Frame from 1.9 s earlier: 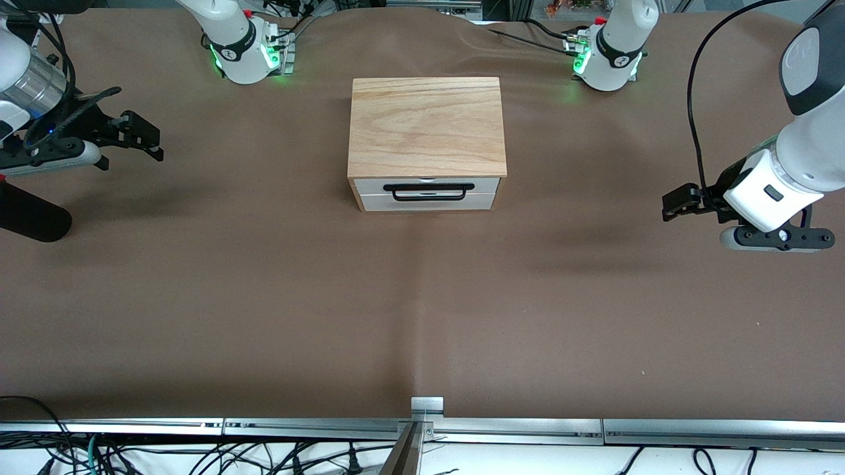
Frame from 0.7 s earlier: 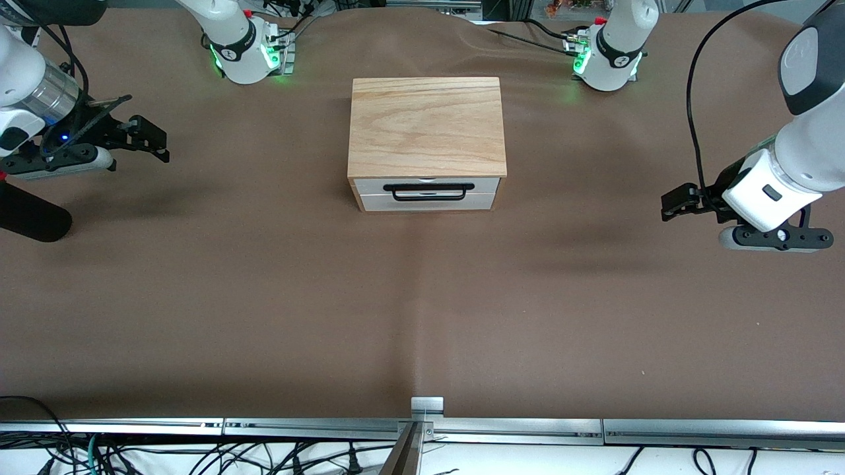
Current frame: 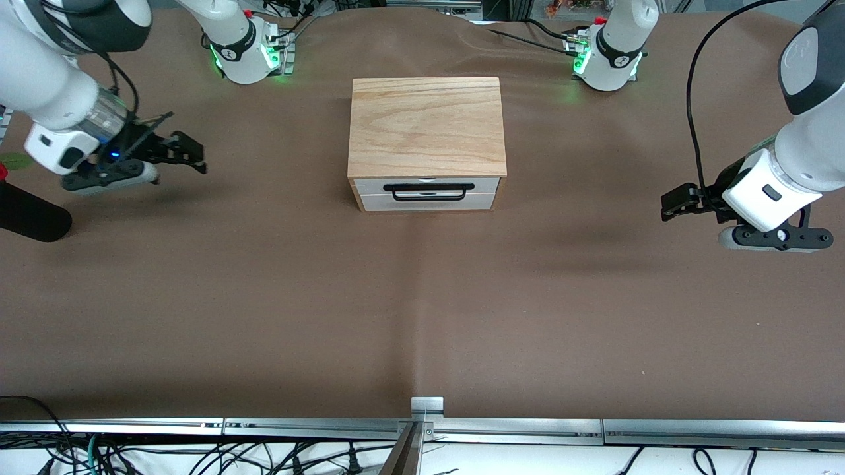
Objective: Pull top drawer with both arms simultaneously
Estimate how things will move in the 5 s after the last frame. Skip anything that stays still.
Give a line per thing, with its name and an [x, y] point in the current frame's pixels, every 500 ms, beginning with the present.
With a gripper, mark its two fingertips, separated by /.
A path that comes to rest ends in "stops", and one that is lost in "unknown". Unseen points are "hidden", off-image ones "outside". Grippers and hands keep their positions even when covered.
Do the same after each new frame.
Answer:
robot's left gripper: [665, 214]/[715, 216] [621, 215]/[663, 219] [553, 220]/[583, 230] [520, 219]/[530, 233] [488, 206]/[491, 220] [471, 198]/[474, 212] [462, 194]/[465, 206] stops
robot's right gripper: [156, 182]/[200, 172] [249, 193]/[283, 179] [323, 197]/[345, 181] [356, 198]/[373, 184] [372, 198]/[386, 188] [373, 201]/[389, 189] [389, 201]/[403, 191] [399, 200]/[409, 193] stops

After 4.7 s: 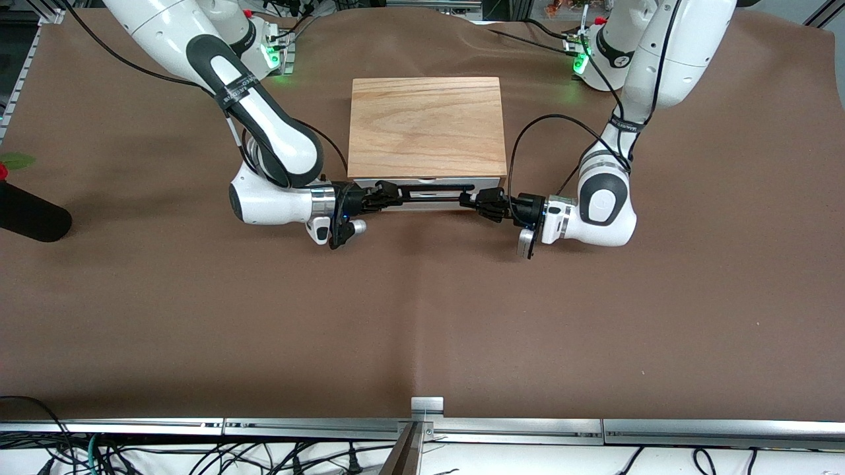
wooden drawer with white front and black handle: [428, 150] [428, 152] [428, 159] [428, 174] [428, 191] [428, 200] [429, 207] stops
robot's left gripper: [460, 198]/[460, 201] [460, 199]/[461, 202] [461, 207]/[462, 210] [461, 223]/[462, 226] [461, 242]/[462, 245] [461, 250]/[462, 253] [465, 261]/[465, 263] [465, 263]/[466, 266] [473, 276]/[476, 285] [500, 272]/[513, 286] [556, 268]/[581, 290]
robot's right gripper: [403, 200]/[410, 195] [403, 201]/[409, 196] [404, 210]/[410, 205] [403, 224]/[409, 220] [403, 243]/[408, 240] [402, 251]/[408, 248] [397, 265]/[401, 264] [384, 267]/[394, 262] [284, 272]/[306, 259] [147, 241]/[188, 227] [91, 185]/[143, 176]

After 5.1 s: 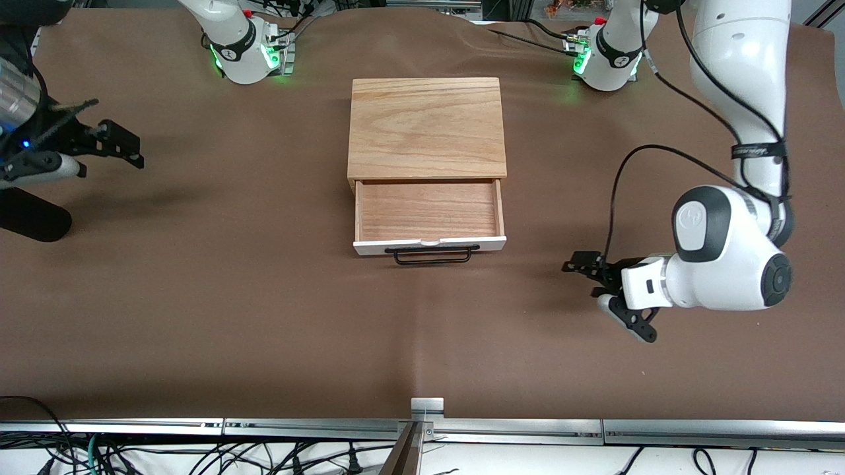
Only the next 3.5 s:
robot's left gripper: [564, 267]/[591, 290] [628, 263]/[666, 292] [711, 265]/[765, 292] [741, 241]/[800, 252] [708, 215]/[763, 219] [690, 212]/[742, 217] stops

